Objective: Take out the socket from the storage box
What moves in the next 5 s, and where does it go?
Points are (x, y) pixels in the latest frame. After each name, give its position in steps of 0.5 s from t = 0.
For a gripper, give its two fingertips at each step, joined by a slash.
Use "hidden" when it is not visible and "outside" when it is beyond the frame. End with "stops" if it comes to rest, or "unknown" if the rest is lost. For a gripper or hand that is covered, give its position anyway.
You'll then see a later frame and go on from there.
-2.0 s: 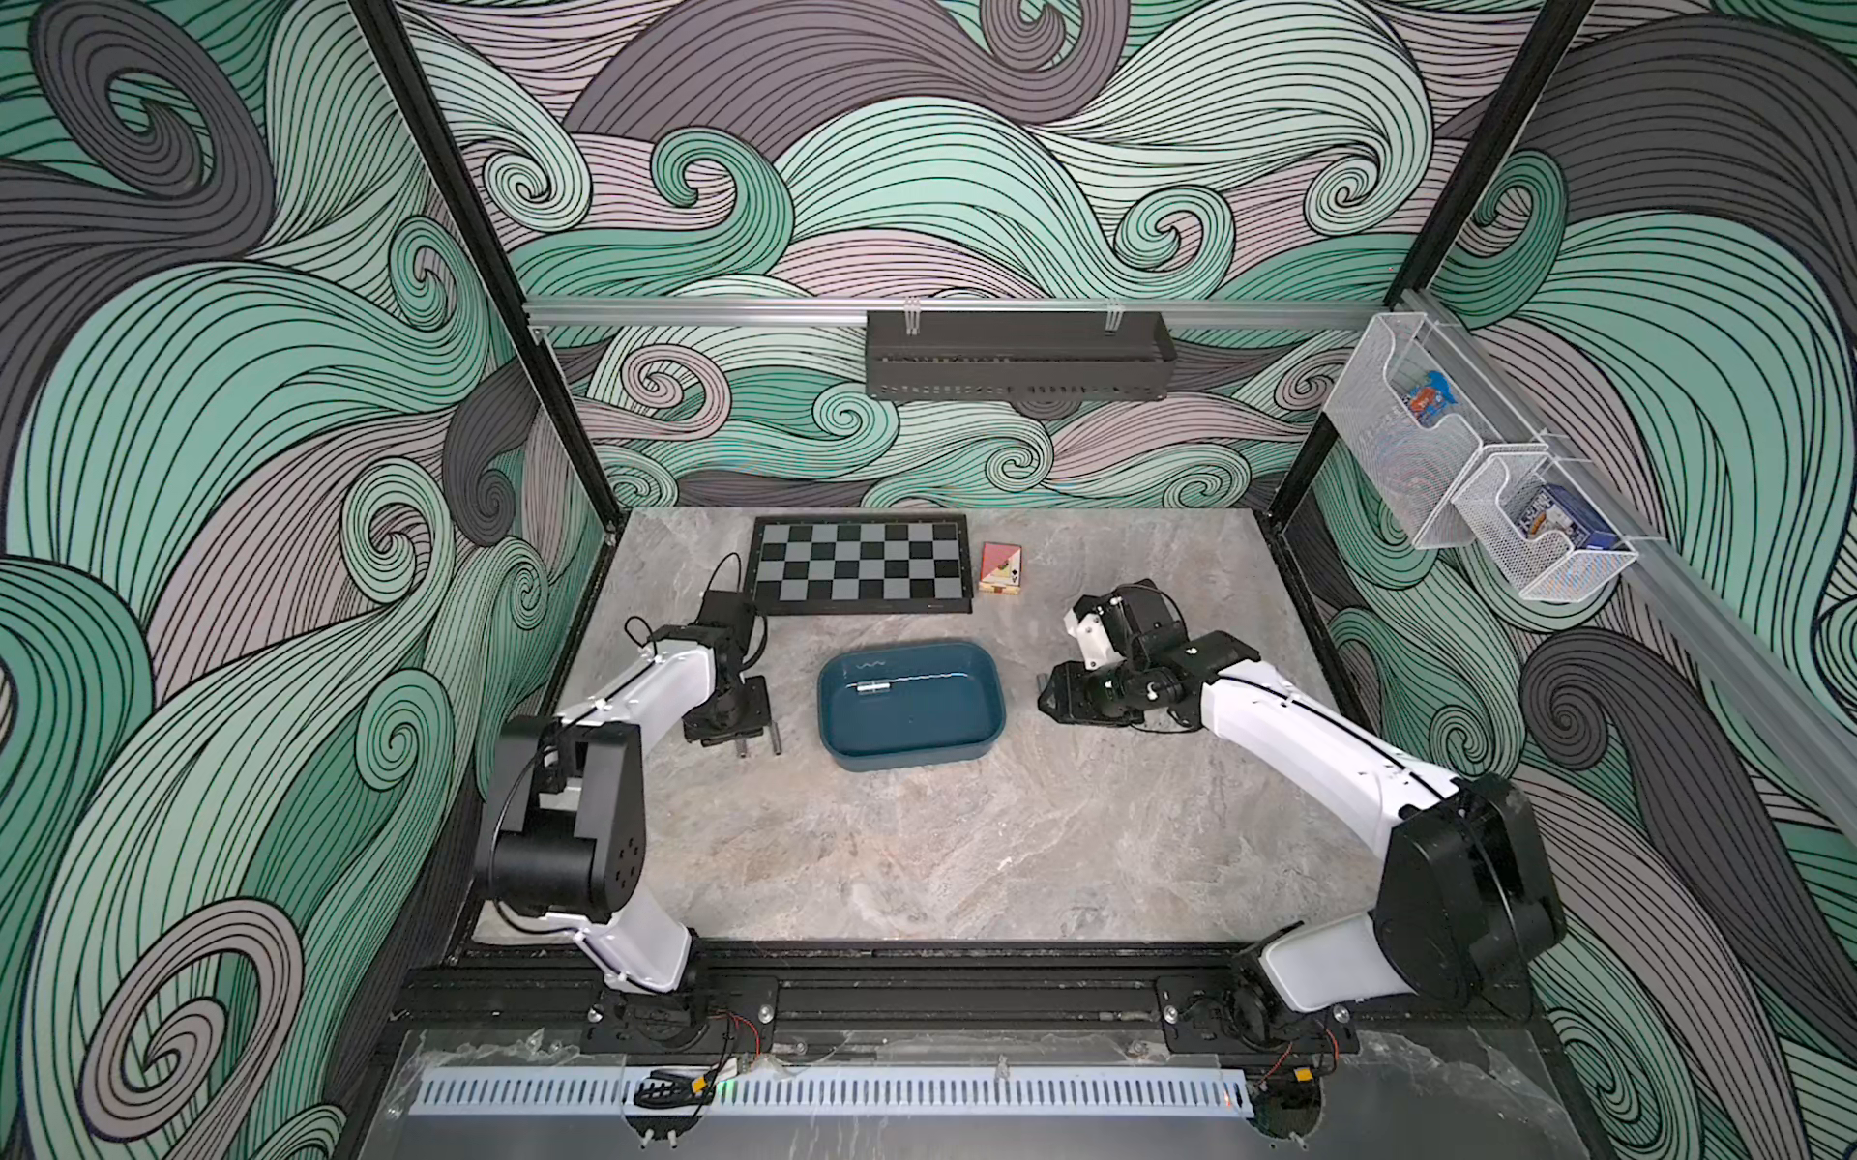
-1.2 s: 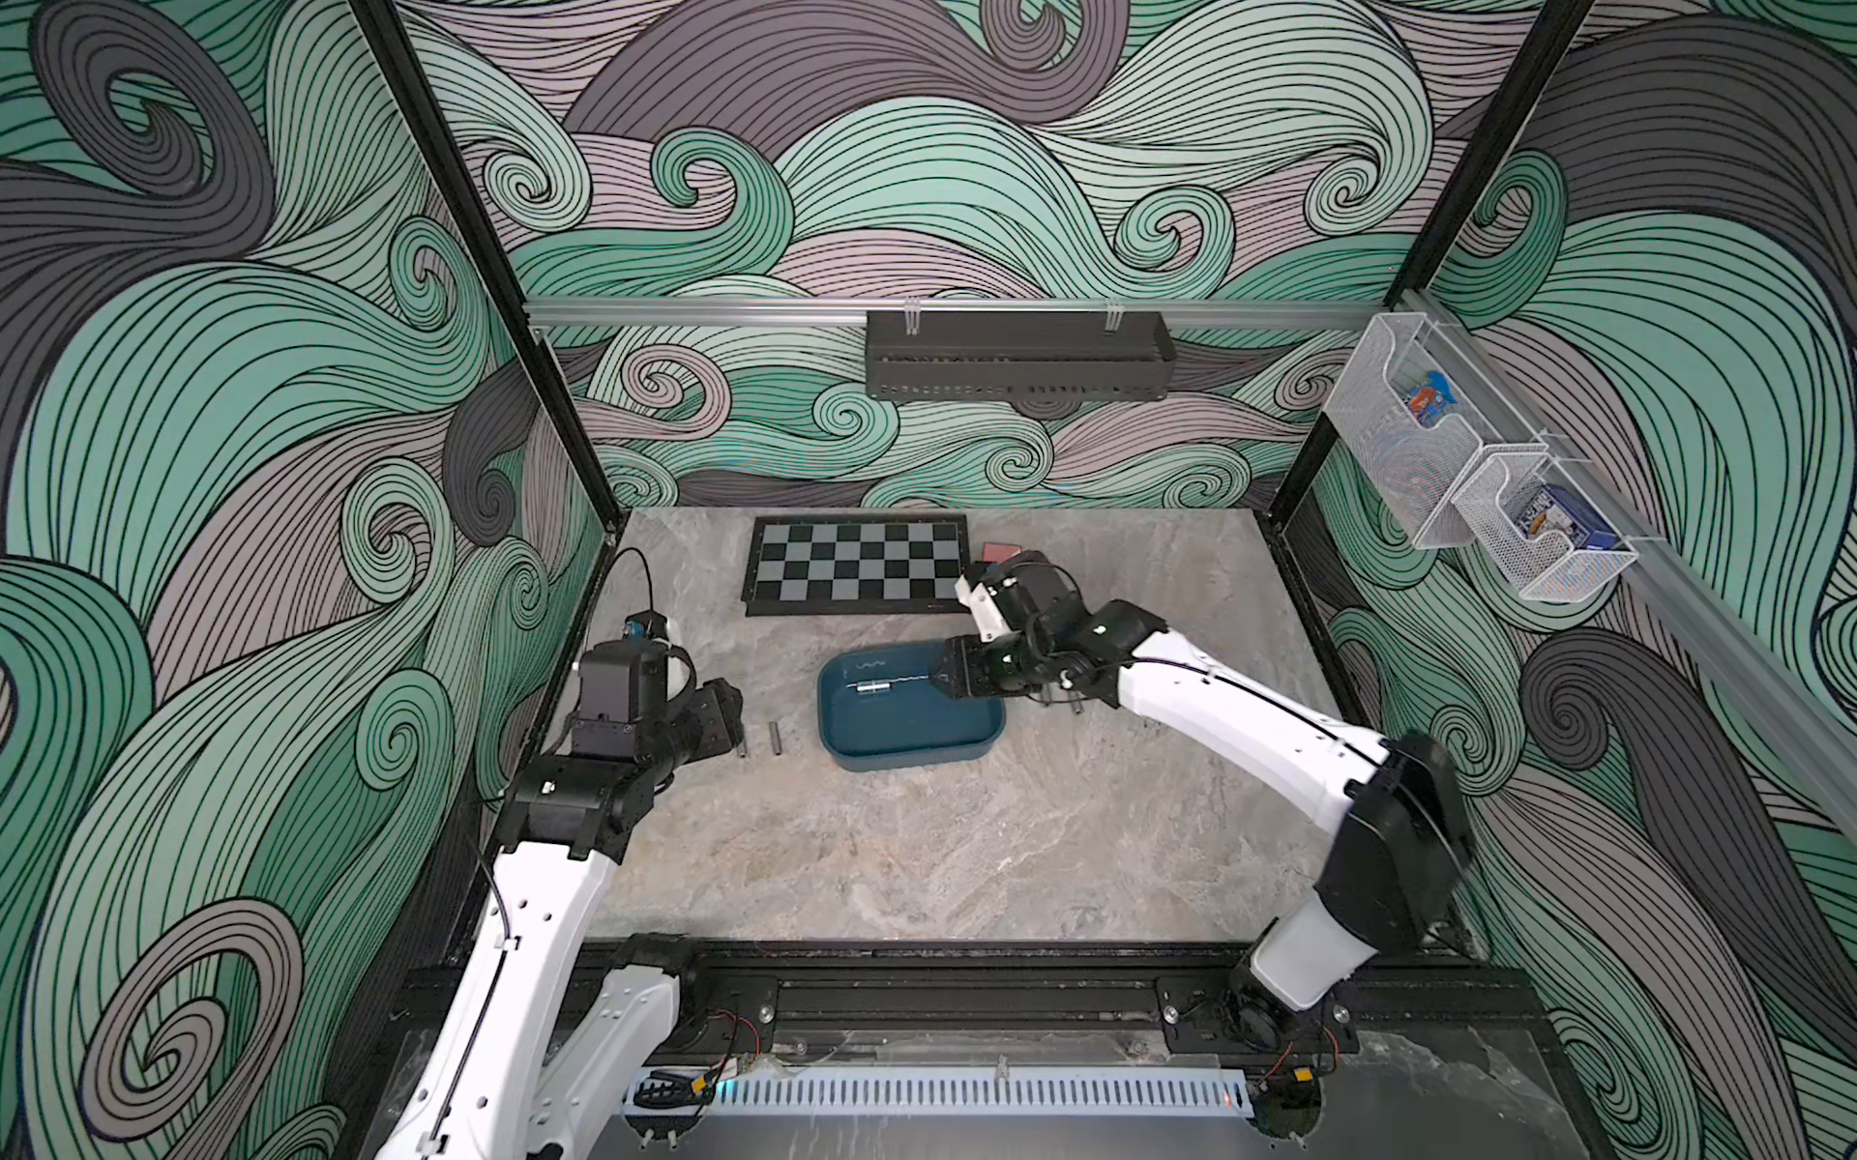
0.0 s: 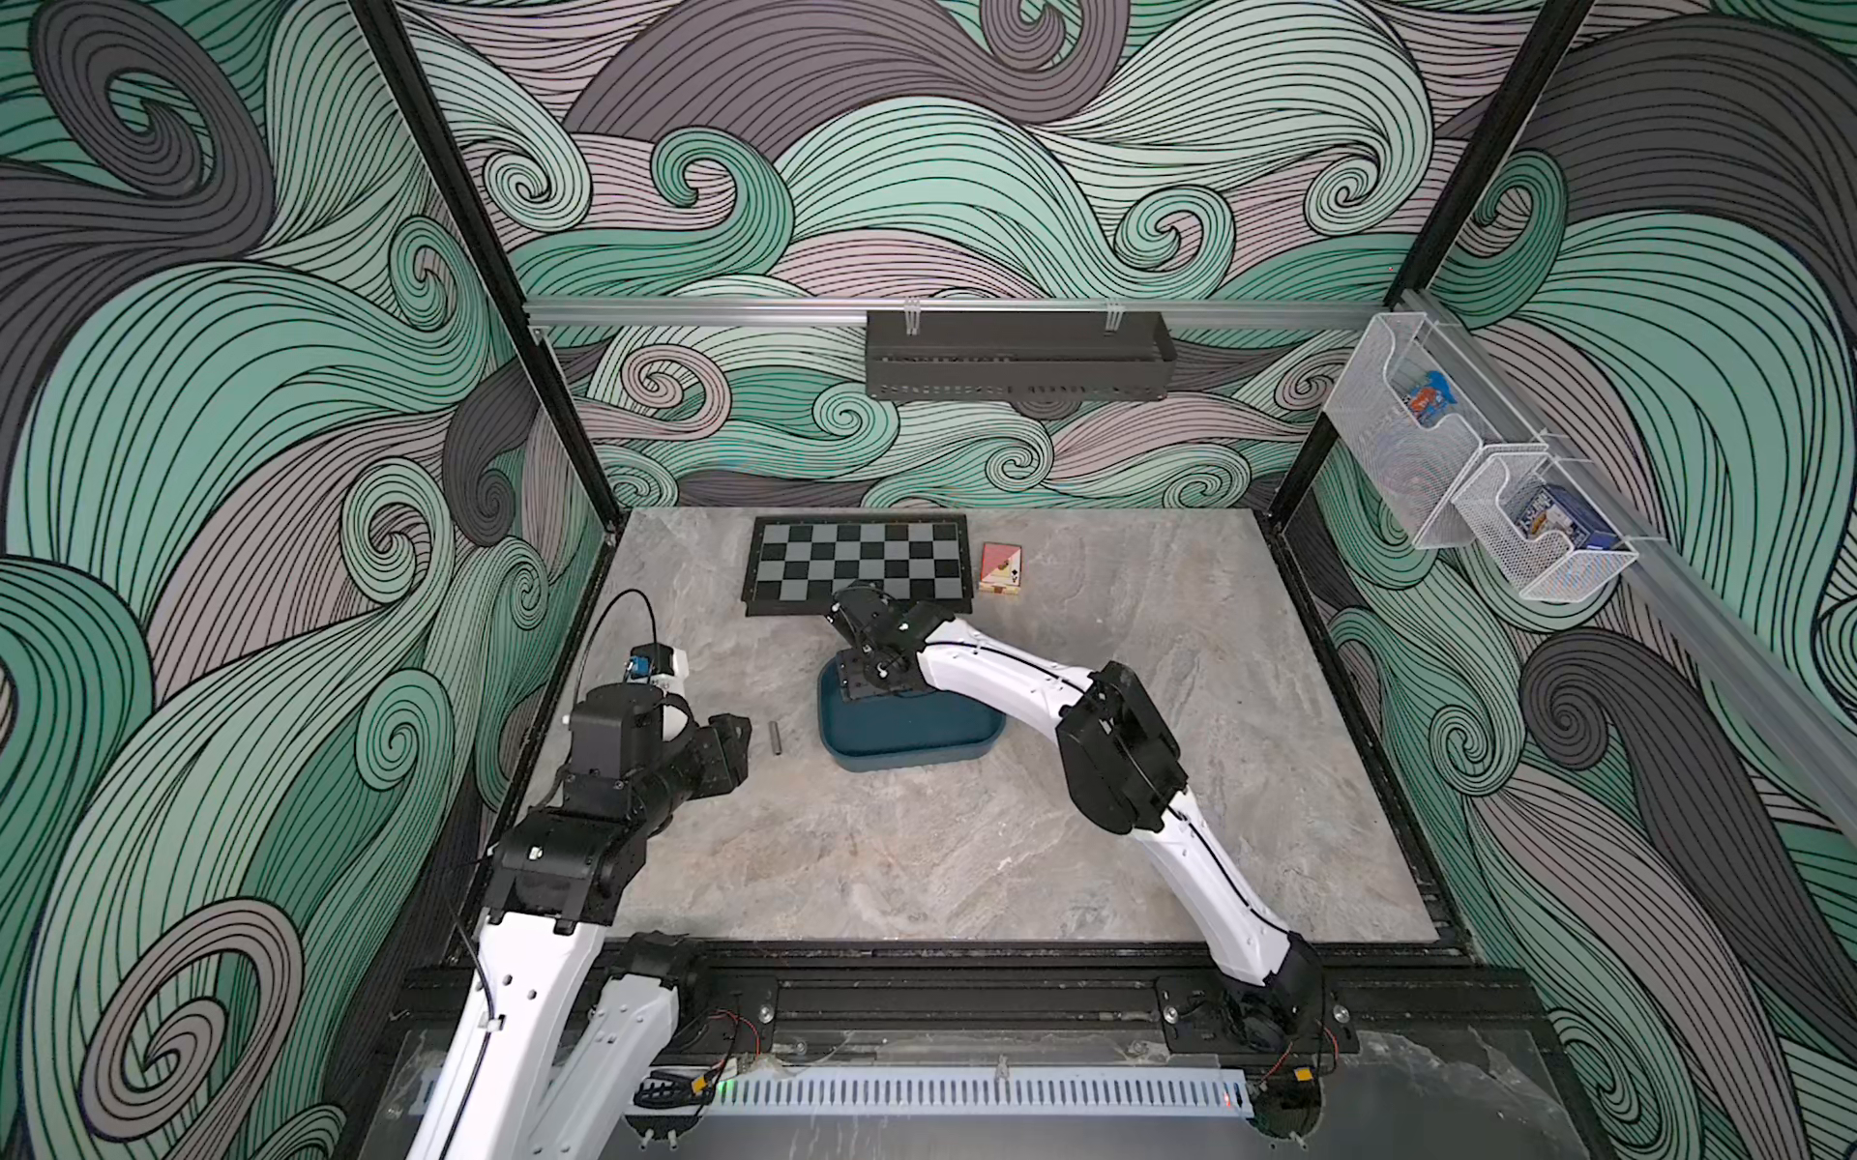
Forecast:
robot's right gripper: (852, 680)/(898, 672) (859, 689)/(896, 681) (863, 690)/(894, 684) (882, 652)/(917, 647) (1118, 639)/(1148, 657) (1125, 665)/(1146, 692) (1101, 692)/(1118, 720) stops

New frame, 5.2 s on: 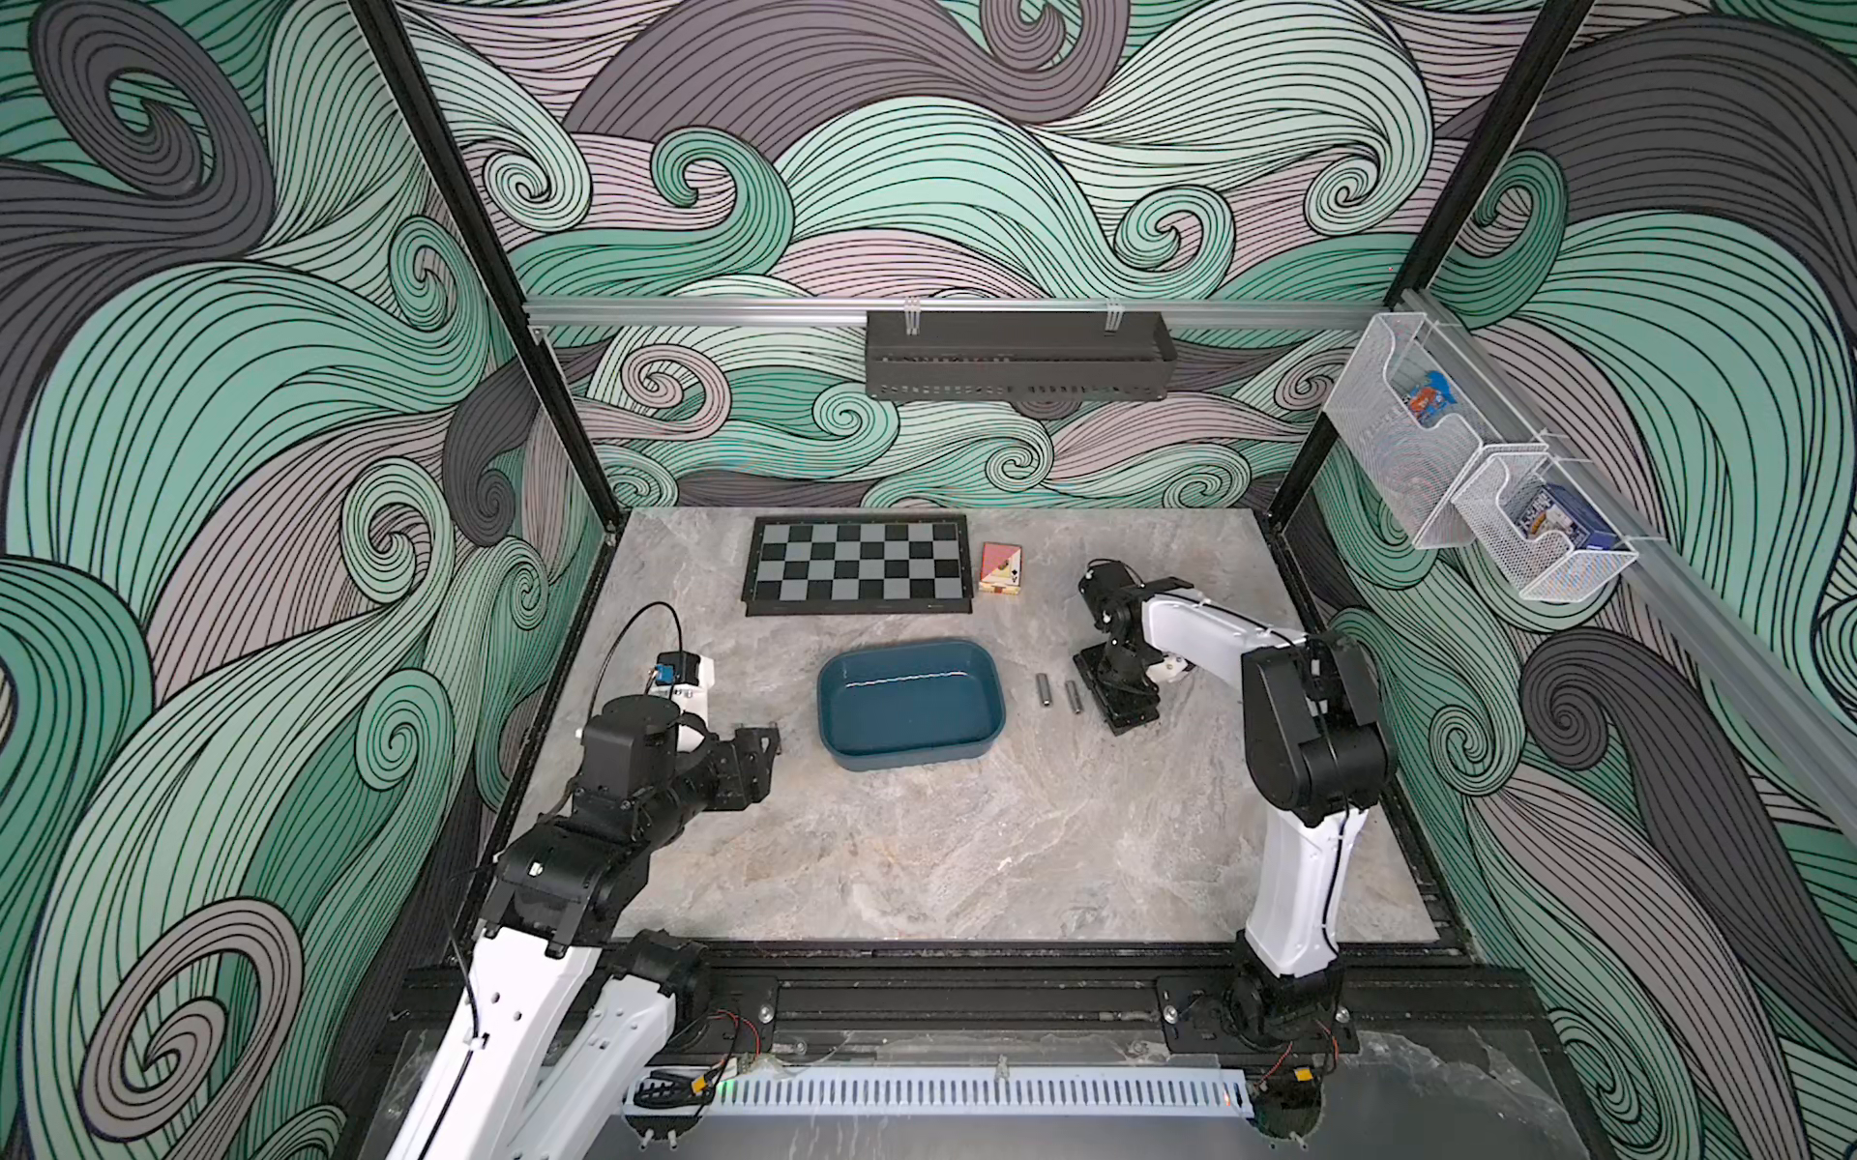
small metal socket: hidden hidden hidden hidden hidden (926, 757) (915, 722) (904, 708) (891, 704) (889, 699) hidden
robot's left gripper: (723, 738)/(779, 736) (708, 743)/(785, 734) (824, 698)/(874, 705) (830, 720)/(877, 729) (827, 732)/(872, 742) (825, 736)/(870, 746) (821, 740)/(866, 750) (817, 743)/(863, 754) (809, 736)/(859, 743) (824, 722)/(878, 721) (846, 719)/(905, 716)
robot's right gripper: (1094, 687)/(1119, 732) (1098, 643)/(1132, 688) (1097, 651)/(1146, 667) (988, 675)/(1024, 672) (994, 691)/(1018, 689) (997, 704)/(1008, 702) (1004, 705)/(1009, 705) (1007, 719)/(1012, 719) (997, 707)/(1002, 706) (990, 733)/(1009, 733) (985, 679)/(1026, 681)

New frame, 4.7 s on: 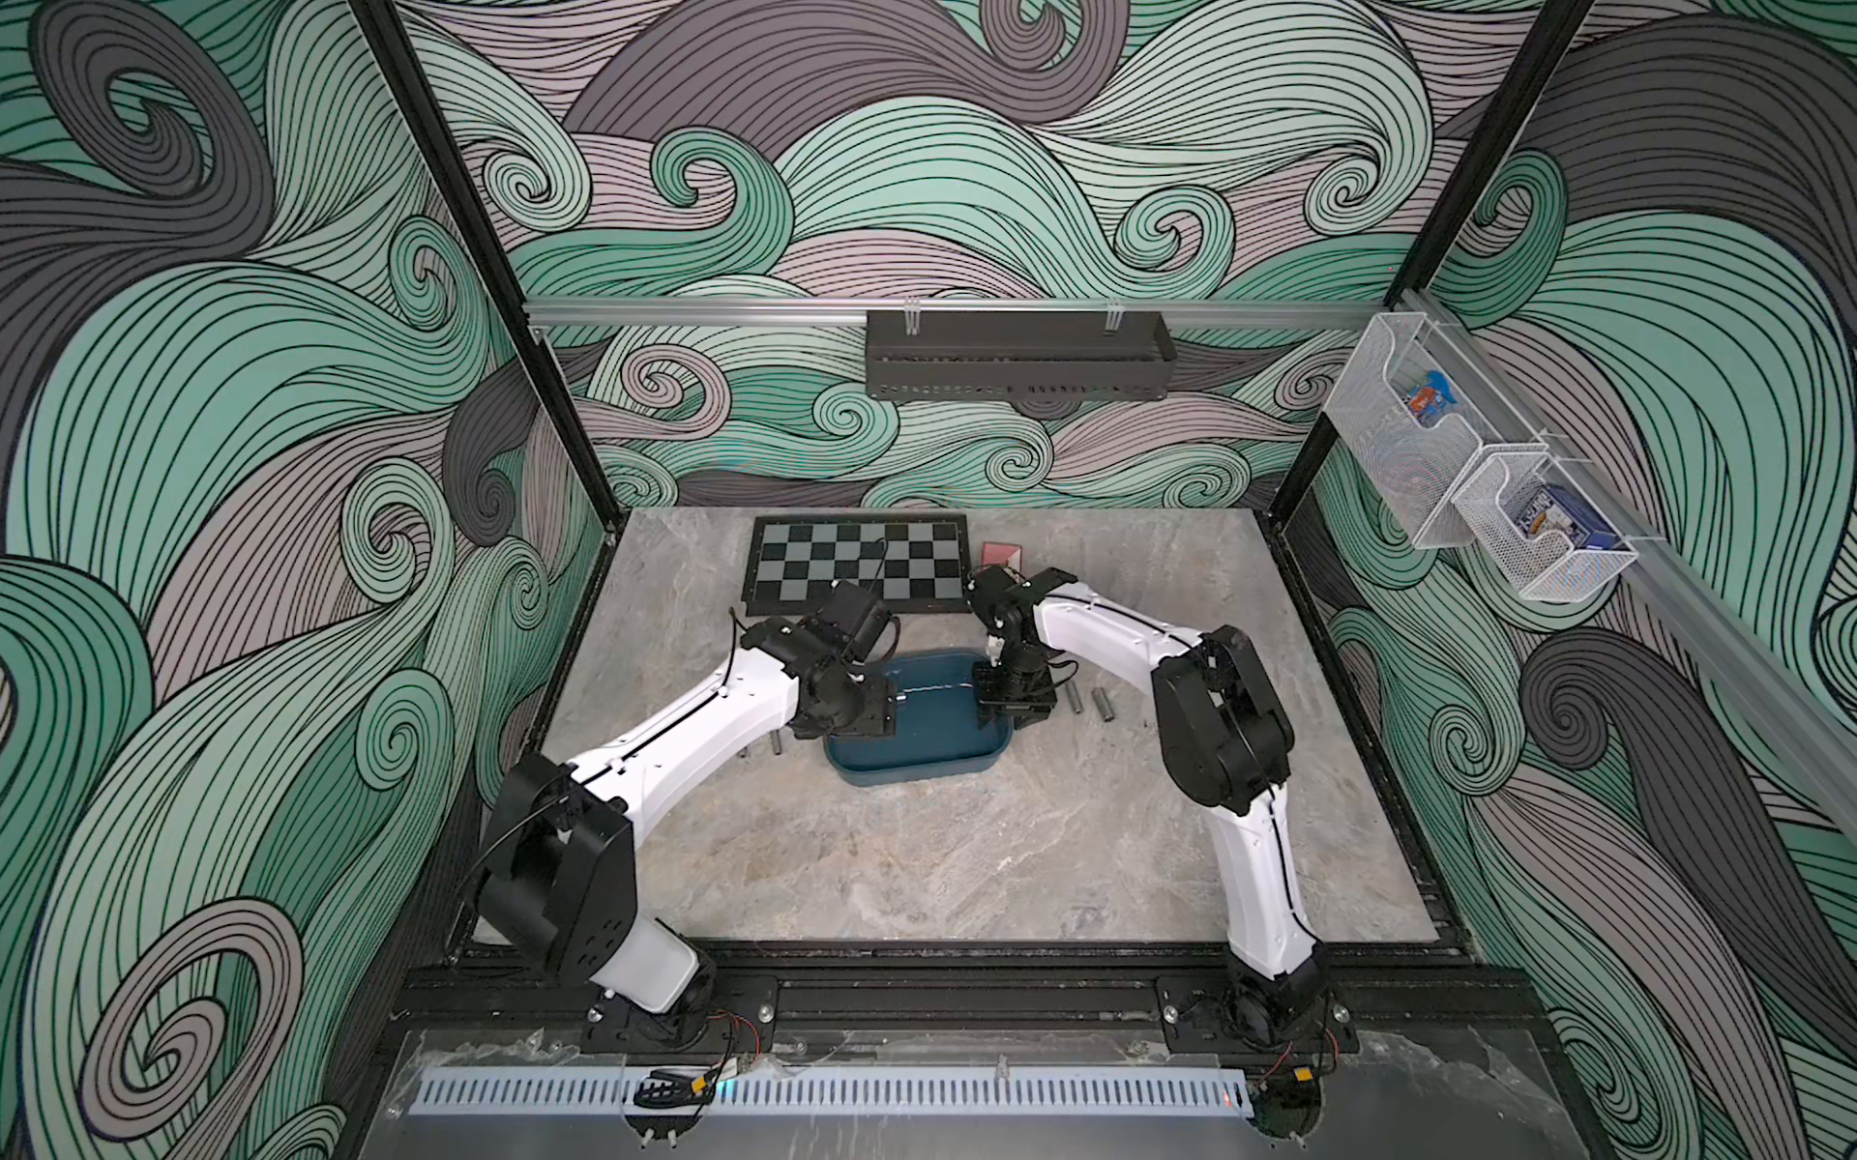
robot's left gripper: (834, 724)/(889, 723) (850, 719)/(908, 716) (861, 715)/(917, 713) (861, 701)/(909, 696) (860, 710)/(910, 705) (870, 711)/(903, 708) (864, 643)/(899, 639) (689, 670)/(718, 647) (682, 755)/(699, 724) (699, 785)/(713, 755) (699, 792)/(717, 750)
robot's right gripper: (982, 726)/(1016, 726) (1005, 661)/(1047, 663) (1039, 655)/(1082, 658) (1049, 656)/(1091, 660) (1047, 658)/(1089, 663) (1049, 662)/(1091, 667) (1051, 672)/(1093, 677) (1054, 679)/(1094, 685) stops

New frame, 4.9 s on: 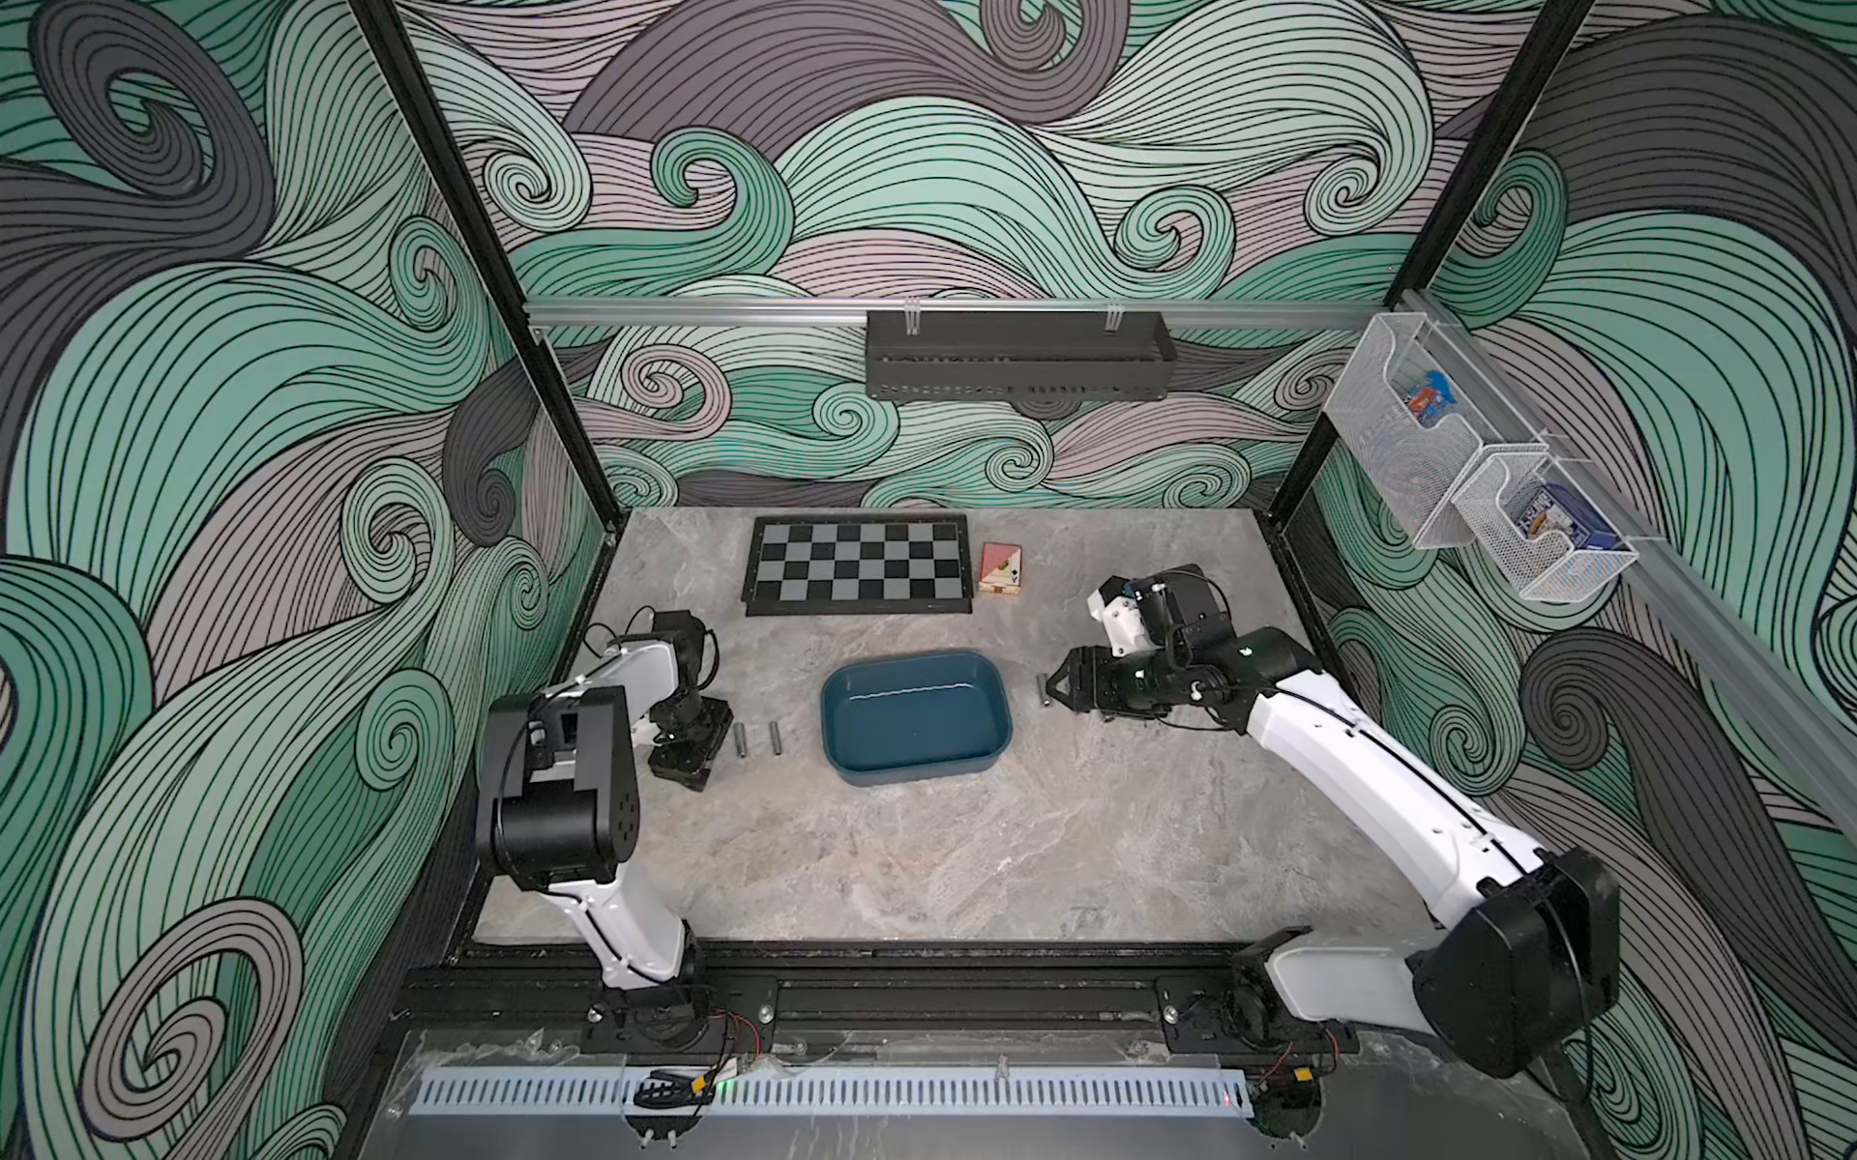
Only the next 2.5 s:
robot's left gripper: (701, 789)/(716, 751) (696, 792)/(722, 735) (643, 678)/(688, 613) (671, 687)/(742, 668) (691, 691)/(759, 685) (689, 652)/(756, 647)
robot's right gripper: (1047, 688)/(1086, 695) (1047, 689)/(1086, 695) (1049, 680)/(1105, 686) (1125, 705)/(1198, 700) (1165, 688)/(1235, 693) (1133, 654)/(1197, 646)

